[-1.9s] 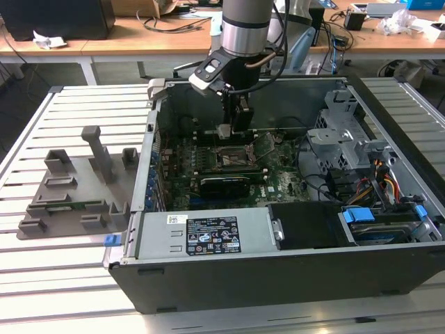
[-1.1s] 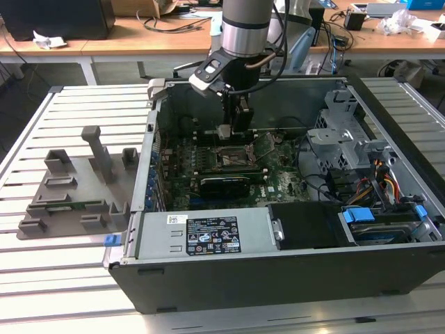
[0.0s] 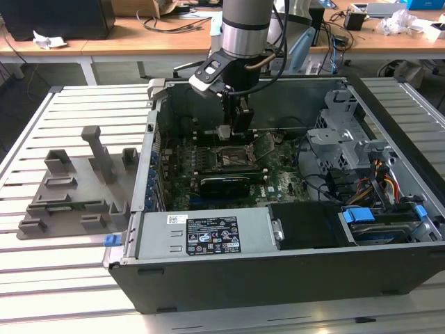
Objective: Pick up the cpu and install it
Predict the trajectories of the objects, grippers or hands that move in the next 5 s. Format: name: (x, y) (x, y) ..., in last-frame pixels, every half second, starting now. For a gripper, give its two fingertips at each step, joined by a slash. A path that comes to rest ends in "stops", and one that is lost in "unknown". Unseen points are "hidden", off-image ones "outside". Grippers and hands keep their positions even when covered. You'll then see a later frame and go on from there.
square silver CPU: (230, 132) (232, 133) (234, 134) (237, 135) (238, 137) (238, 137) (238, 138) (238, 140) (237, 143) (236, 146) (235, 149)
gripper: (234, 145)/(229, 131) (234, 145)/(229, 132) (233, 147)/(230, 133) (240, 148)/(236, 134) (242, 149)/(238, 136) (242, 150)/(238, 137) (242, 150)/(238, 137) (242, 151)/(239, 138) (242, 152)/(239, 139) (241, 157)/(238, 143) (239, 161)/(235, 148)

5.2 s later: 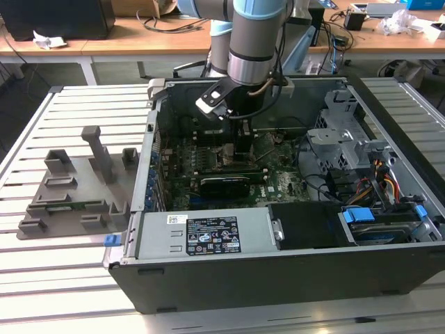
gripper: (238, 163)/(235, 149) (237, 165)/(234, 152) (236, 167)/(234, 154) (236, 167)/(234, 154) (236, 168)/(234, 154) (236, 168)/(234, 154) (237, 169)/(234, 153) (237, 167)/(234, 151) (237, 157)/(234, 144) (236, 143)/(236, 139) (237, 130)/(237, 130)

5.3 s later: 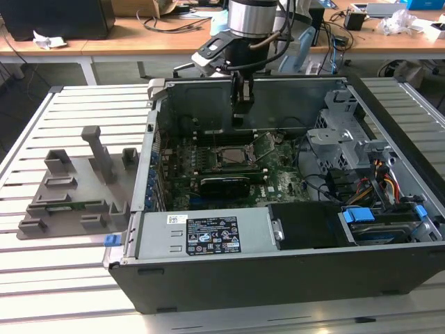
gripper: (237, 129)/(237, 129) (237, 129)/(237, 129) (242, 129)/(242, 129) (247, 129)/(246, 128) (246, 129)/(246, 128) (246, 129)/(246, 128) (249, 128)/(249, 128) (255, 128)/(255, 128) (263, 128)/(263, 128) (273, 127)/(273, 127) (277, 128)/(277, 128)

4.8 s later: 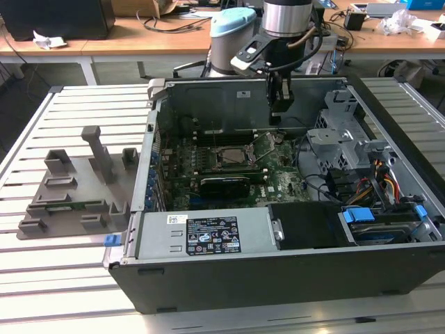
gripper: (276, 127)/(276, 127) (278, 129)/(278, 129) (287, 130)/(287, 130) (287, 135)/(287, 135) (288, 135)/(288, 135) (289, 135)/(289, 135) (289, 135)/(289, 135) (289, 136)/(289, 136) (289, 137)/(288, 136) (288, 138)/(288, 138) (287, 141)/(287, 141)

